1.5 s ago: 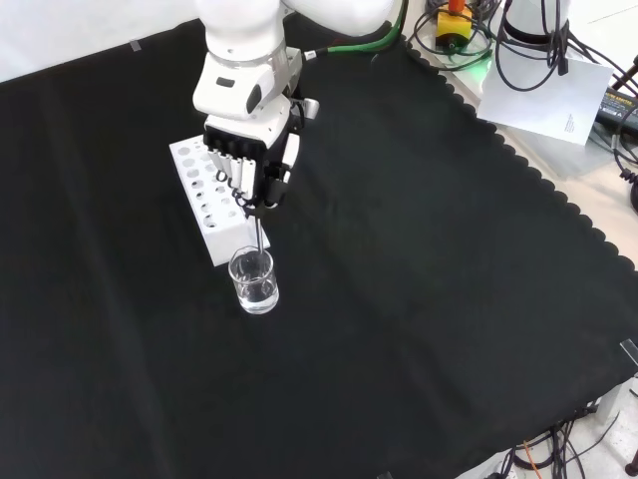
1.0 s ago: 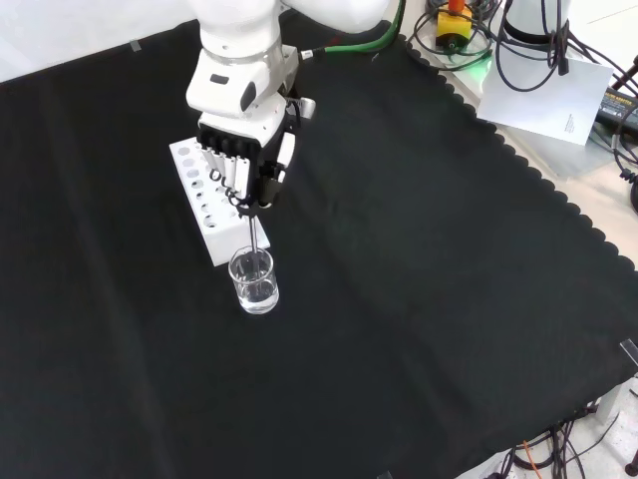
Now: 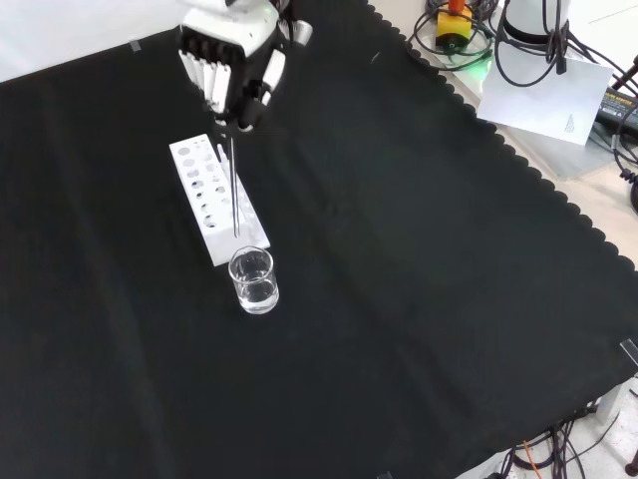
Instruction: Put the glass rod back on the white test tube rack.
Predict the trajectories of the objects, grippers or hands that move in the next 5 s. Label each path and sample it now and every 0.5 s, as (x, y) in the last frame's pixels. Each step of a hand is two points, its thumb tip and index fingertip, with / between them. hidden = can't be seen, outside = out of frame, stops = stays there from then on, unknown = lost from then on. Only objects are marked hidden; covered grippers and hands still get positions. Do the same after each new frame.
glass rod: (233, 181) (208, 138) (182, 96) (187, 84) (191, 72) (192, 75) (194, 81) (191, 80) (188, 80) (192, 81) (210, 85)
five-fingered robot hand: (236, 129)/(224, 130) (209, 84)/(196, 85) (181, 40)/(168, 41) (186, 28)/(172, 29) (190, 16)/(176, 18) (191, 22)/(178, 24) (192, 31)/(180, 32) (194, 30)/(182, 31) (195, 29)/(184, 30) (202, 31)/(190, 31) (219, 35)/(207, 34)

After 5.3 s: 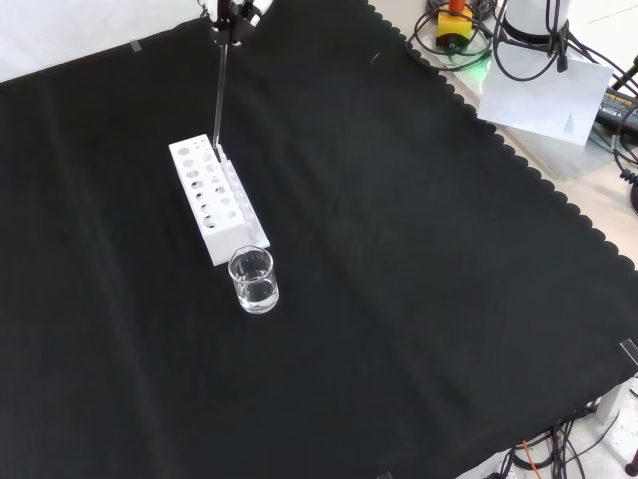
glass rod: (221, 90) (214, 94) (210, 99) (211, 113) (212, 130) (209, 134) (206, 136) (205, 137) (206, 135) stops
five-fingered robot hand: (230, 39)/(218, 38) (223, 43)/(211, 42) (219, 49)/(207, 49) (219, 64)/(207, 63) (218, 85)/(207, 84) (215, 91)/(203, 91) (211, 96)/(198, 98) (209, 99)/(195, 101) (211, 96)/(185, 102) (217, 94)/(169, 102) (221, 90)/(162, 99)

